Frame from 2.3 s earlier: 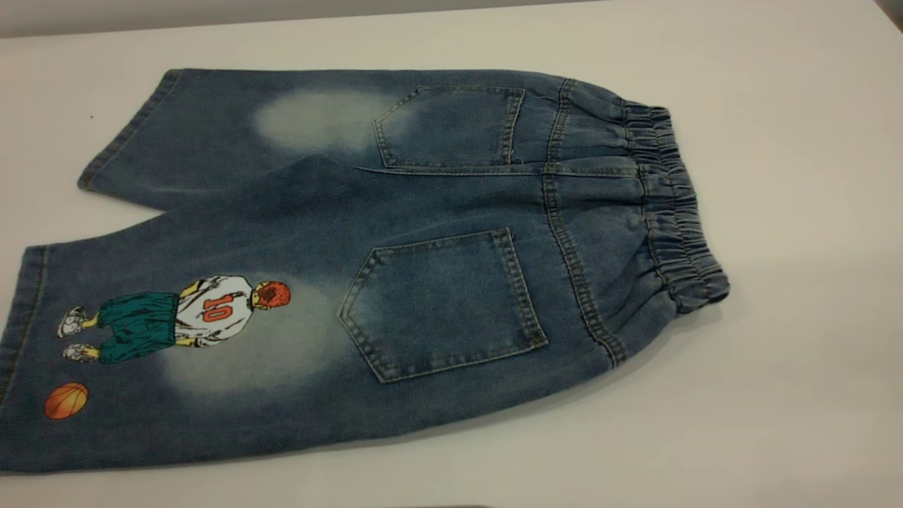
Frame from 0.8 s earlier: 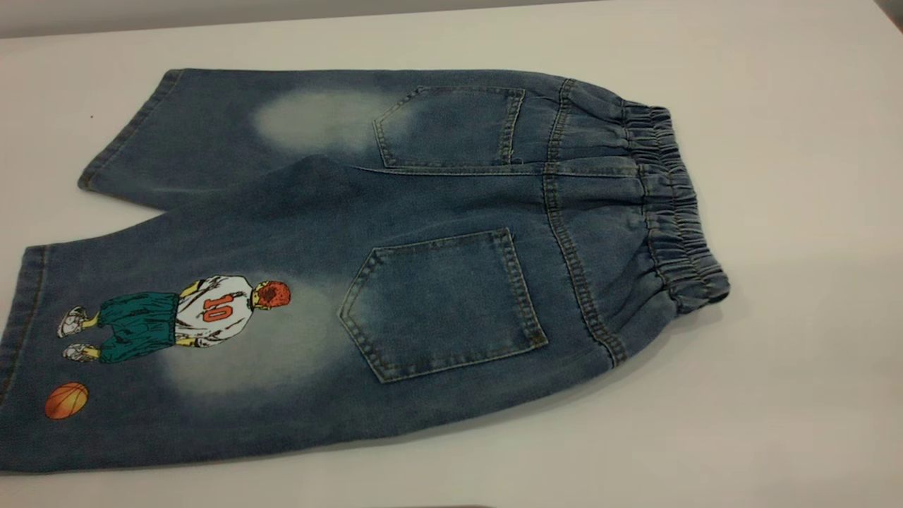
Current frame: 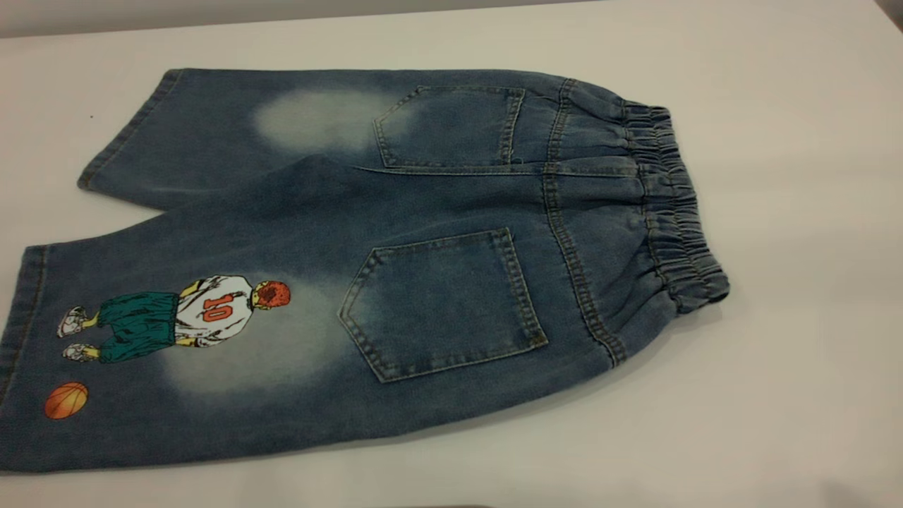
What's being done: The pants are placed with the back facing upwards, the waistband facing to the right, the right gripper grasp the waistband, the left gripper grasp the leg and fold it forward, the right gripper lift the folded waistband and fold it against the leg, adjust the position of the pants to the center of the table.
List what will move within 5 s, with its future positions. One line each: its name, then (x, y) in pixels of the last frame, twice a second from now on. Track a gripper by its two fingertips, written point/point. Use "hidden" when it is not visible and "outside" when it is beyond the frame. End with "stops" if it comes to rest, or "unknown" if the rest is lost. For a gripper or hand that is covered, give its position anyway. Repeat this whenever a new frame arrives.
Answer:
robot's left gripper: outside outside (20, 155)/(82, 146) (37, 143)/(97, 132) (37, 141)/(96, 132) (30, 146)/(89, 140) outside outside outside outside/(19, 473) (7, 432)/(14, 441)
robot's right gripper: outside (743, 183)/(806, 235) (644, 260)/(691, 316) (642, 264)/(685, 314) (641, 256)/(678, 308) (651, 278)/(663, 295) (648, 277)/(650, 281) (644, 272)/(646, 276) stops

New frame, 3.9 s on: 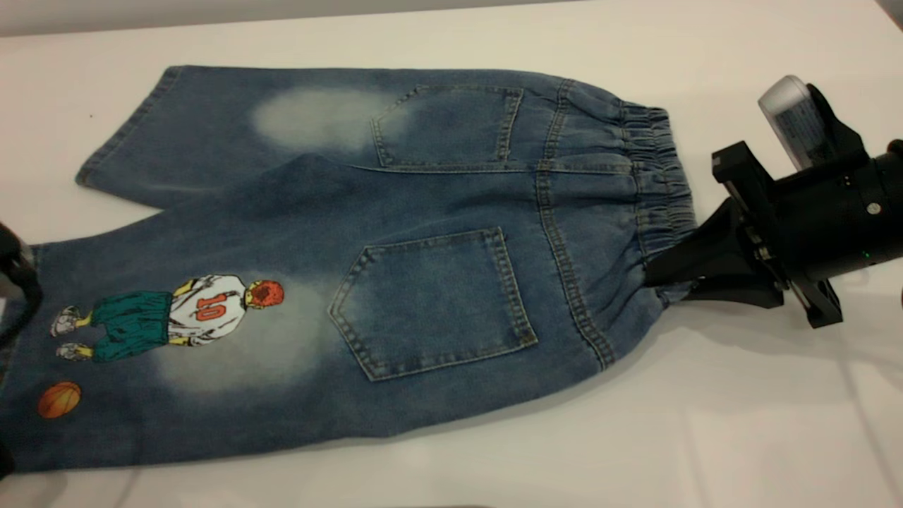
blue denim pants: (343, 258) (342, 258) (341, 258) (340, 258) (360, 221) (382, 182) (428, 156) (454, 150) stops
robot's left gripper: outside outside/(18, 474) (4, 432)/(15, 445) (31, 435)/(34, 440) outside outside (135, 52)/(140, 55) (208, 60)/(213, 63) (211, 64)/(246, 66) (217, 99)/(259, 92) (219, 113)/(261, 108)
robot's right gripper: (643, 271)/(645, 275) (643, 270)/(645, 274) (642, 269)/(645, 274) (635, 261)/(637, 265) (714, 266)/(715, 271) (724, 162)/(724, 168) (727, 84)/(728, 90) (733, 90)/(733, 96) (723, 62)/(729, 110) (704, 19)/(706, 97) (663, 163)/(699, 228)

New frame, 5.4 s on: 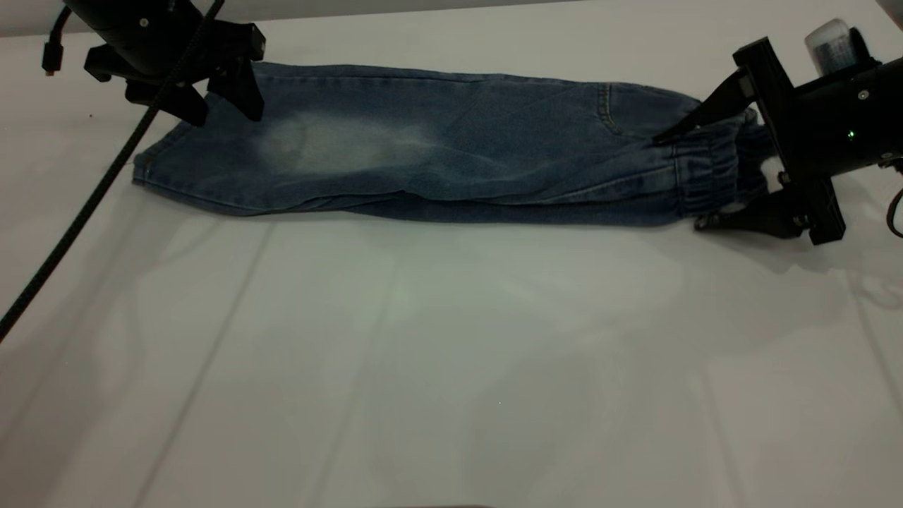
blue denim pants: (451, 145) (443, 146) (435, 148) (439, 156) (449, 169) (435, 170) (410, 175) (386, 182) (370, 190) (371, 194) (375, 197)
robot's left gripper: (219, 118)/(262, 113) (244, 129)/(286, 129) (380, 116)/(422, 125) (500, 197)/(541, 214) (456, 92)/(500, 100) outside outside outside outside outside (311, 146)/(337, 172)
robot's right gripper: (656, 147)/(681, 212) (686, 186)/(689, 193) (656, 82)/(658, 89) outside outside outside (366, 24)/(373, 27) (287, 125)/(309, 131) (248, 118)/(318, 140) (410, 171)/(468, 186) (514, 87)/(567, 112)

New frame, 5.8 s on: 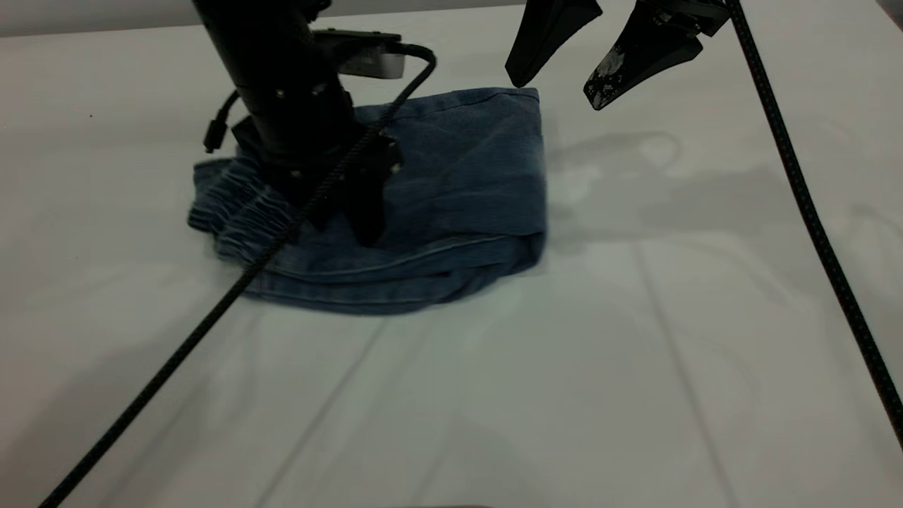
blue denim pants: (381, 202) (395, 208) (404, 212) stops
robot's left gripper: (352, 237)/(385, 245) (369, 212)/(402, 218) outside outside outside outside outside outside outside outside outside
robot's right gripper: (513, 85)/(566, 109) (515, 37)/(569, 63) outside outside outside outside outside outside outside outside outside

